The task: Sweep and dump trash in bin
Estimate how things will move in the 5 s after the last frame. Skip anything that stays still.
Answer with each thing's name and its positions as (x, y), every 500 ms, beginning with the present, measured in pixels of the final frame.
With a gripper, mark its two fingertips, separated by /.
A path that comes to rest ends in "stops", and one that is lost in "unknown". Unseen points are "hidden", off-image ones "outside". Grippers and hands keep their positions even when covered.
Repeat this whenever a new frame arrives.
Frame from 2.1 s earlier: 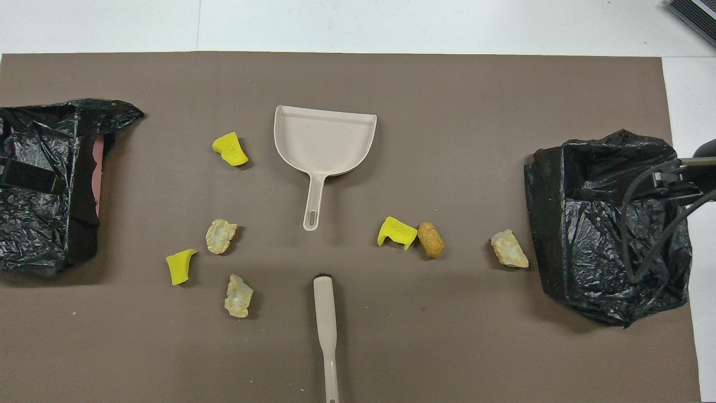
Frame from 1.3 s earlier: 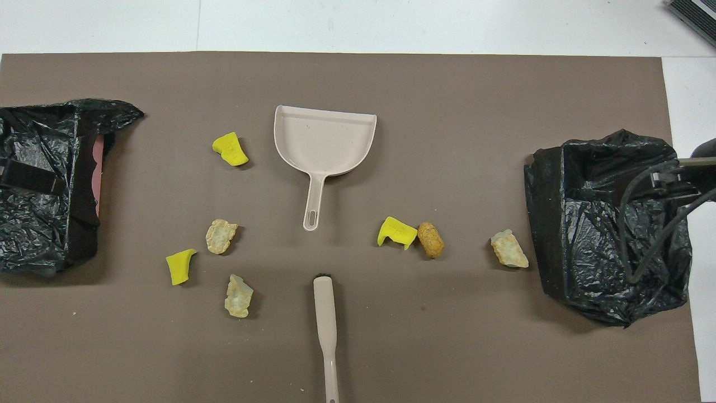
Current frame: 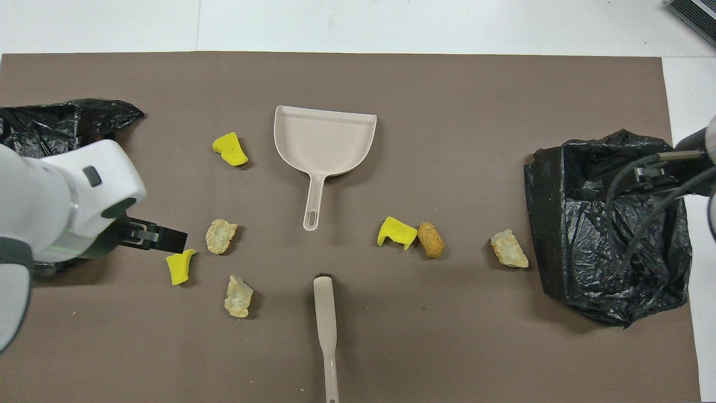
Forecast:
beige dustpan: (324, 152) (324, 152) (324, 152) (324, 152) (324, 152) (324, 155) (340, 152) (342, 147) (337, 164) (342, 204) (336, 236)
beige hand brush: (327, 338) (327, 338) (327, 338) (327, 338) (327, 338) (327, 338) (320, 329) (246, 289) (181, 270) (159, 274) (157, 293)
robot's left gripper: (175, 241)/(116, 230) (255, 290)/(202, 278) (320, 328)/(272, 315) (365, 354)/(320, 343) (357, 368)/(314, 359) (347, 377)/(316, 375) (330, 374)/(318, 374) (253, 309)/(239, 311) (192, 295)/(178, 298) (173, 297)/(159, 302) (173, 320)/(159, 326)
robot's right gripper: (664, 193)/(604, 195) (567, 165)/(517, 174) (461, 168)/(415, 172) (389, 189)/(347, 183) (350, 188)/(309, 178) (335, 199)/(307, 194) (339, 191)/(324, 189) (354, 178)/(338, 179) (379, 187)/(366, 197) (385, 205)/(378, 219) (383, 219)/(384, 235)

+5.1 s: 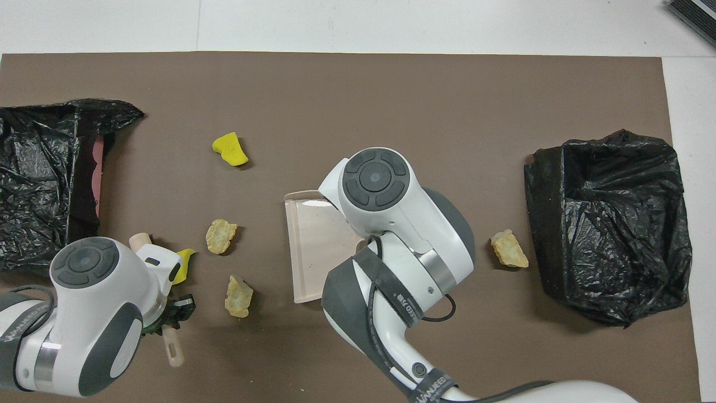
beige dustpan: (333, 243) (317, 252) (315, 253) (312, 255) (311, 255) (309, 269) (309, 279) (310, 280) (310, 279) (311, 276) (324, 261)
beige hand brush: (158, 299) (173, 282) (192, 272) (256, 288) (243, 301) (222, 324) (212, 339) (236, 321) (262, 287) (227, 252) (166, 157)
yellow sponge wedge: (180, 265) (191, 251) (214, 242) (282, 252) (281, 249) (273, 261) (273, 272) (290, 270) (309, 265) (312, 265) (325, 255)
pale rounded pastry piece: (222, 235) (222, 235) (237, 236) (300, 238) (308, 239) (302, 253) (301, 263) hidden hidden hidden (335, 245)
pale jagged pastry piece: (238, 297) (238, 297) (238, 297) hidden (247, 301) (247, 302) (246, 302) (266, 294) (291, 284) (293, 283) (302, 266)
robot's left gripper: (173, 323)/(160, 328) (188, 304)/(175, 307) (227, 307)/(215, 307) (272, 321)/(259, 320) (252, 326)/(238, 329) (237, 346)/(223, 351) (228, 363)/(215, 369) (279, 324)/(268, 330) (260, 307)/(247, 308) (189, 240)/(177, 236) (138, 181)/(127, 173)
robot's right gripper: (378, 222)/(380, 237) (368, 230)/(370, 245) (362, 233)/(365, 247) (362, 233)/(365, 248) (362, 233)/(365, 248) (359, 246)/(362, 260) (361, 255)/(364, 269) (358, 253)/(362, 267) (358, 252)/(362, 266) (375, 248)/(375, 263) (378, 250)/(378, 265)

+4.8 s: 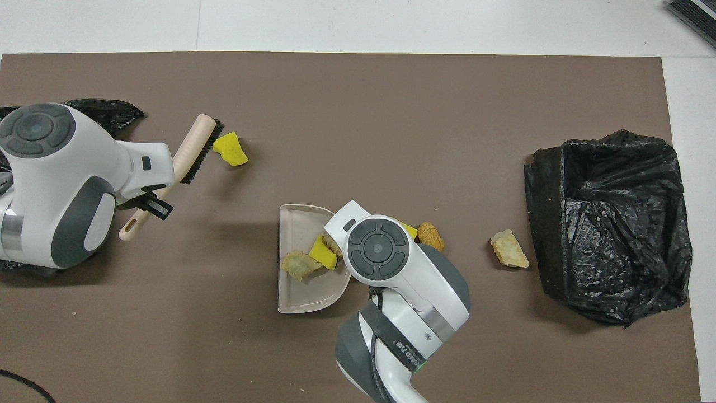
beige dustpan: (322, 259) (327, 264) (327, 266) (324, 266) (319, 260) (319, 260) (321, 260) (380, 231) (461, 207) (553, 197) (650, 194)
beige hand brush: (173, 175) (158, 136) (170, 144) (182, 164) (235, 249) (248, 252) (218, 244) (230, 267) (269, 302) (309, 331) (327, 346)
yellow sponge piece: (230, 149) (230, 149) (230, 149) (238, 158) (286, 250) (296, 253) (299, 253) (357, 226) (434, 203) (523, 192) (604, 185)
yellow sponge wedge: (323, 253) (327, 257) (329, 261) (328, 262) (320, 268) (323, 272) (326, 272) (390, 244) (471, 219) (562, 208) (645, 206)
pale rounded pastry piece: (333, 243) (337, 247) (339, 251) (338, 252) (330, 248) (326, 248) (328, 249) (389, 219) (468, 193) (558, 182) (638, 180)
pale jagged pastry piece: (301, 264) (304, 269) (305, 269) (304, 270) (301, 288) (302, 290) (307, 291) (372, 265) (456, 243) (548, 234) (633, 233)
robot's left gripper: (156, 207)/(145, 200) (134, 168)/(123, 160) (146, 176)/(138, 167) (172, 215)/(166, 205) (208, 279)/(202, 269) (222, 287)/(213, 278) (185, 286)/(173, 279) (210, 302)/(196, 300) (285, 339)/(272, 339) (329, 384)/(317, 384) (345, 402)/outside
robot's right gripper: (376, 248)/(376, 263) (380, 252)/(380, 267) (382, 265)/(380, 280) (381, 265)/(379, 280) (374, 259)/(372, 274) (374, 259)/(372, 274) (381, 250)/(380, 265) (438, 216)/(438, 232) (545, 184)/(548, 200) (689, 168)/(694, 186) outside

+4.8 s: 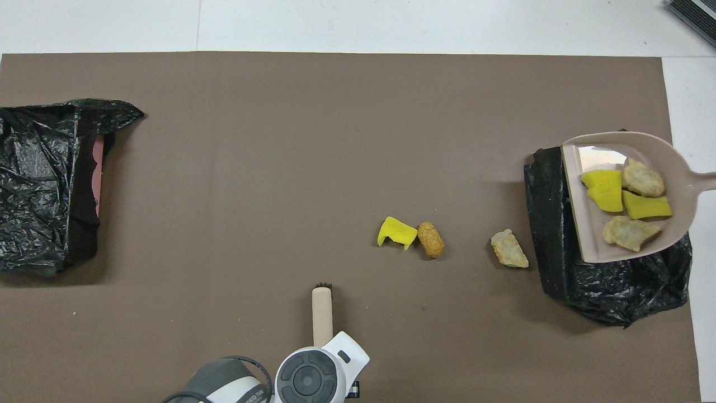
beige dustpan: (637, 194) (678, 195) (683, 196) (674, 194) (623, 170) (580, 147) (471, 146) (376, 156) (347, 162) stops
beige hand brush: (322, 344) (338, 351) stops
yellow sponge piece: (603, 189) (607, 175) (610, 180) (612, 184) (612, 184) (612, 184) hidden (612, 184) stops
yellow sponge wedge: (646, 206) (643, 207) (629, 206) (619, 206) (619, 206) (619, 206) hidden (619, 206) stops
pale rounded pastry piece: (642, 178) (630, 185) (604, 179) (585, 175) hidden hidden hidden (585, 175) stops
robot's left gripper: (338, 398)/(325, 400) outside (363, 380)/(325, 381) (319, 277)/(273, 277) (218, 214)/(166, 204) (121, 189)/(60, 173) (99, 184)/(35, 169) (93, 185)/(30, 171) (87, 186)/(23, 173) (93, 185)/(29, 171) (157, 171)/(102, 154)
robot's right gripper: outside outside outside outside outside/(708, 203) (613, 191)/(598, 202) (485, 197)/(469, 200) (377, 207)/(362, 207) (349, 214)/(334, 213) (373, 216)/(330, 213) (358, 278)/(311, 278)

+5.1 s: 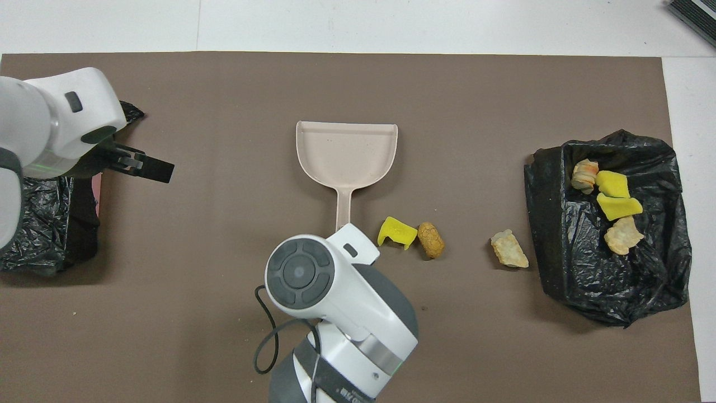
beige dustpan: (346, 167) (346, 167) (346, 167) (344, 166) (338, 164) (334, 161) (323, 171) (312, 189) (311, 205) (317, 235) (316, 236)
beige hand brush: (341, 350) (341, 350) (341, 350) (343, 350) (349, 350) (362, 349) (413, 332) (478, 304) (506, 286) (470, 282) (446, 282)
yellow and green sponge piece: (396, 232) (396, 232) (396, 232) (396, 232) (396, 232) (396, 232) (396, 232) (396, 232) (396, 232) (390, 232) (375, 232)
brown nugget: (431, 238) (431, 238) (431, 238) (431, 238) (431, 238) (431, 238) (431, 238) (431, 238) (431, 238) (424, 240) (407, 243)
robot's left gripper: (166, 170)/(111, 152) (249, 164)/(200, 154) (326, 182)/(281, 177) (352, 194)/(311, 193) (344, 194)/(327, 194) (318, 195)/(305, 192) (286, 212)/(275, 203) (269, 221)/(264, 208) (268, 249)/(265, 235) stops
robot's right gripper: (357, 287)/(310, 287) (354, 358)/(308, 357) (362, 381)/(319, 381) (356, 394)/(326, 392) (349, 399)/(337, 398) (386, 389)/(373, 386) (446, 346)/(433, 344) (529, 304)/(515, 303) (525, 297)/(513, 299) (473, 302)/(461, 304) (462, 294)/(450, 296)

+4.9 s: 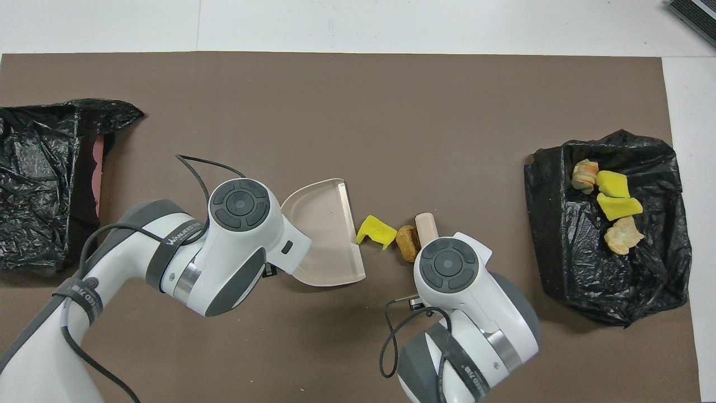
beige dustpan: (317, 235) (315, 238) (313, 242) (311, 245) (311, 245) (311, 245) (311, 245) (310, 244) (305, 243) (286, 239) (229, 225)
beige hand brush: (437, 281) (483, 284) (492, 288) (457, 290) (382, 296) (373, 299) (406, 279) (402, 243) (370, 251) (391, 256) (388, 269)
yellow and green sponge piece: (376, 232) (373, 231) (371, 231) (367, 228) (343, 217) (329, 210) (329, 210) (325, 208) (304, 246) (269, 265) (210, 252)
brown nugget: (407, 243) (405, 245) (404, 246) (395, 243) (368, 213) (357, 197) (357, 196) (353, 194) (307, 221) (262, 232) (204, 220)
striped croissant piece: hidden (464, 257) (461, 257) (434, 255) (354, 259) (316, 265) (315, 265) (315, 265) (314, 265) (293, 260) (240, 249)
robot's left gripper: (268, 253)/(265, 239) (267, 255)/(264, 241) (263, 259)/(262, 245) (263, 260)/(261, 245) (263, 260)/(261, 245) (262, 259)/(260, 245) (261, 259)/(259, 245) (260, 262)/(257, 248) (259, 262)/(256, 248) (237, 252)/(235, 238) (137, 232)/(136, 216)
robot's right gripper: (455, 296)/(442, 299) (507, 295)/(494, 294) (499, 311)/(488, 310) (443, 309)/(432, 308) (366, 322)/(355, 323) (373, 328)/(362, 329) (437, 275)/(426, 277) (408, 240)/(399, 245) (369, 283)/(359, 289) (408, 274)/(398, 279) (394, 301)/(382, 303)

